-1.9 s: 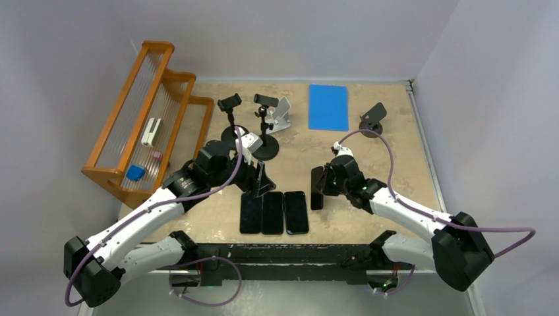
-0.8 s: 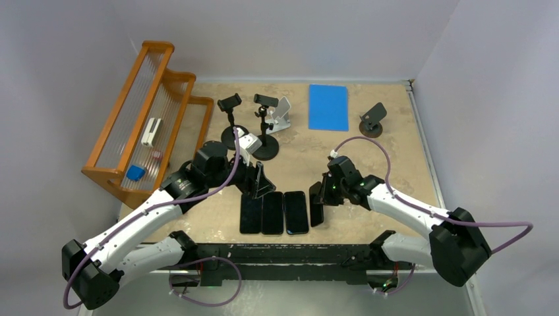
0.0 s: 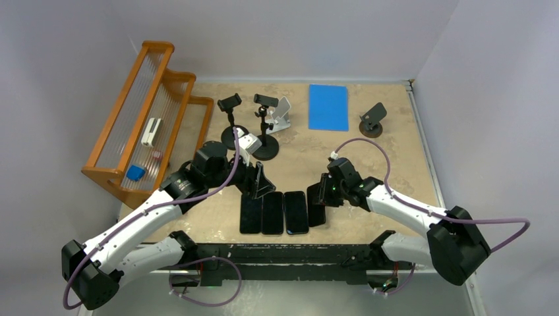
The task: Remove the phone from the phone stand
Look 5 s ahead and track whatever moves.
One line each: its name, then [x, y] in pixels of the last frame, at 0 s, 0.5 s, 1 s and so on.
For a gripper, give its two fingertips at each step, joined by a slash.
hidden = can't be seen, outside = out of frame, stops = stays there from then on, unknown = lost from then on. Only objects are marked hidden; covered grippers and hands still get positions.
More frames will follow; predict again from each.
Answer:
robot's right gripper: [313, 202]/[319, 203] [313, 201]/[323, 203] [315, 200]/[325, 202] [315, 200]/[326, 202] [317, 200]/[327, 202] [315, 194]/[326, 197] [302, 213]/[310, 214] [303, 220]/[312, 221] [301, 226]/[310, 227] [298, 229]/[307, 230] [294, 198]/[304, 198]

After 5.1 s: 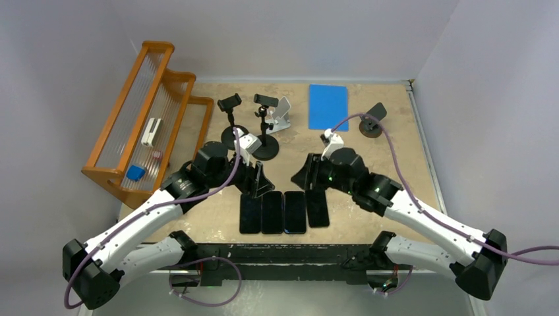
short dark round-base phone stand: [372, 120] [372, 120] [372, 120] [372, 120] [372, 120] [372, 120] [372, 120] [372, 120] [370, 119] [360, 116] [324, 115]
robot's left gripper: [262, 176]/[274, 186] [255, 170]/[267, 181] [250, 165]/[263, 177] [249, 164]/[262, 177] [250, 165]/[263, 178] [250, 166]/[263, 178] [251, 165]/[264, 177] [251, 165]/[264, 177] [250, 165]/[263, 177] [249, 164]/[261, 176] [237, 158]/[251, 170]
robot's right gripper: [292, 178]/[303, 177] [292, 128]/[309, 127] [312, 97]/[331, 103] [383, 91]/[394, 103] [405, 93]/[414, 106] [395, 104]/[404, 115] [386, 103]/[395, 111] [380, 104]/[388, 111] [377, 106]/[379, 108] [370, 99]/[370, 99] [327, 100]/[327, 100]

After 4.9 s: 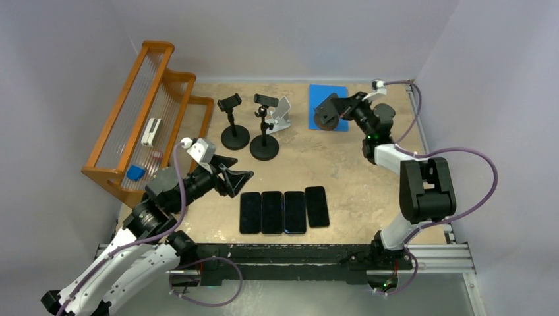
short dark round-base phone stand: [328, 113] [303, 129] [299, 134] stops
robot's left gripper: [238, 159]/[253, 171] [234, 156]/[249, 167] [235, 156]/[250, 166] [235, 156]/[250, 166] [234, 155]/[251, 166] [233, 157]/[254, 162] [227, 158]/[250, 156] [223, 149]/[249, 144] [223, 107]/[253, 118] [207, 78]/[240, 91] [211, 115]/[242, 123]
robot's right gripper: [332, 99]/[332, 99] [305, 114]/[305, 114] [298, 122]/[298, 122] [295, 122]/[301, 121] [308, 115]/[324, 118] [349, 92]/[365, 107] [325, 87]/[349, 102] [306, 113]/[334, 121] [318, 86]/[347, 90] [321, 74]/[355, 80] [313, 115]/[342, 114]

